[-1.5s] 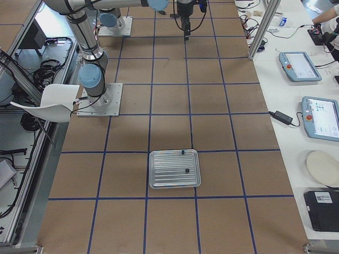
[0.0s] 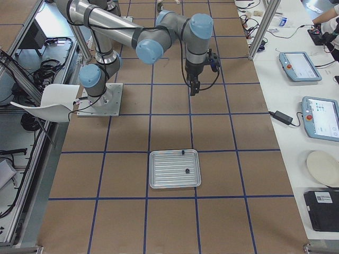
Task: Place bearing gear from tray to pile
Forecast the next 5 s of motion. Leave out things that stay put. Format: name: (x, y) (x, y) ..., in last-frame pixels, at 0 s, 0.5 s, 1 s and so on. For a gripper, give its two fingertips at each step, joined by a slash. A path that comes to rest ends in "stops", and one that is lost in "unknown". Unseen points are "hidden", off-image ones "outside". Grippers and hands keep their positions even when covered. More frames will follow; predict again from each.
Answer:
small black bearing gear: (187, 170) (187, 170) (187, 170) (187, 170) (187, 170) (187, 170) (193, 161) (198, 153) (199, 133) (194, 91) (188, 56)
robot's right gripper: (189, 81)/(193, 95) (191, 123)/(196, 139) (189, 149)/(193, 165) (186, 159)/(189, 175) (185, 162)/(188, 175) (185, 166)/(187, 173) (187, 168)/(188, 173) (189, 163)/(190, 167) (201, 127)/(202, 130) (201, 81)/(202, 84) (185, 52)/(185, 54)

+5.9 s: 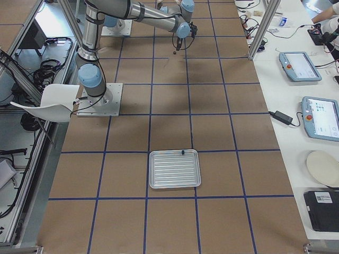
small black bearing gear: (174, 52) (174, 52) (174, 52) (174, 52) (174, 52) (176, 51) (179, 45) (183, 40) hidden hidden hidden
small black bearing gear: (183, 152) (183, 152) (183, 152) (183, 152) (183, 152) (183, 152) (183, 152) (183, 152) (184, 139) (185, 118) (186, 97)
robot's left gripper: outside/(184, 1) (187, 5)/(186, 11) (184, 26)/(184, 33) (178, 41)/(177, 48) (176, 47)/(175, 53) (175, 51)/(175, 54) (175, 52)/(175, 54) (181, 44)/(180, 46) (189, 19)/(189, 21) (186, 4)/(186, 6) (180, 1)/(180, 2)
robot's right gripper: (178, 45)/(178, 50) (194, 56)/(194, 66) (198, 83)/(203, 93) (189, 113)/(199, 123) (181, 139)/(194, 147) (177, 152)/(191, 155) (177, 152)/(190, 154) (178, 153)/(186, 155) (180, 154)/(183, 154) (183, 135)/(185, 136) (185, 99)/(187, 100)

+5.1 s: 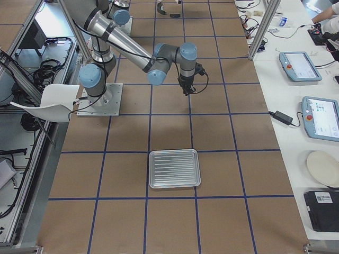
small black bearing gear: (186, 94) (184, 67) (181, 56) (177, 48) stops
robot's left gripper: (180, 1)/(180, 2) (178, 6)/(178, 8) (175, 8)/(175, 9) (175, 6)/(175, 10) (183, 4)/(182, 10) (186, 7)/(186, 14) (185, 21)/(185, 28) (179, 34)/(178, 41) (178, 41)/(177, 48) (177, 44)/(177, 50) (177, 45)/(177, 50)
robot's right gripper: (185, 95)/(187, 97) (184, 67)/(185, 68) (181, 49)/(181, 50) (178, 42)/(179, 46) (186, 41)/(187, 50) (190, 39)/(193, 49) (189, 34)/(191, 45) (185, 34)/(186, 45) (182, 36)/(182, 47) stops

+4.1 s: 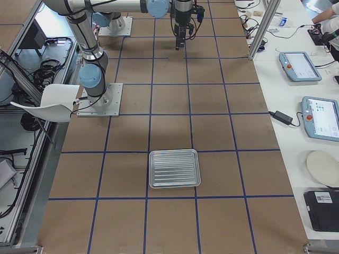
robot's left gripper: (178, 42)/(177, 49) (177, 44)/(177, 50) (177, 45)/(177, 50) (178, 47)/(177, 49) (183, 37)/(183, 39) (189, 15)/(189, 17) (183, 1)/(184, 2) outside (174, 1)/(174, 3) (174, 4)/(174, 5) (174, 5)/(174, 6)

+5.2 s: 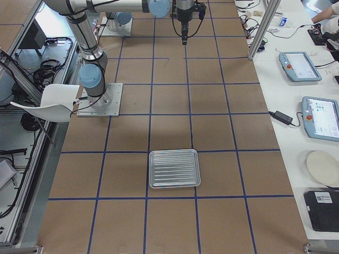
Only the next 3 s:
robot's left gripper: (174, 4)/(174, 7) outside/(178, 2) outside outside outside outside/(180, 2) outside/(179, 0)

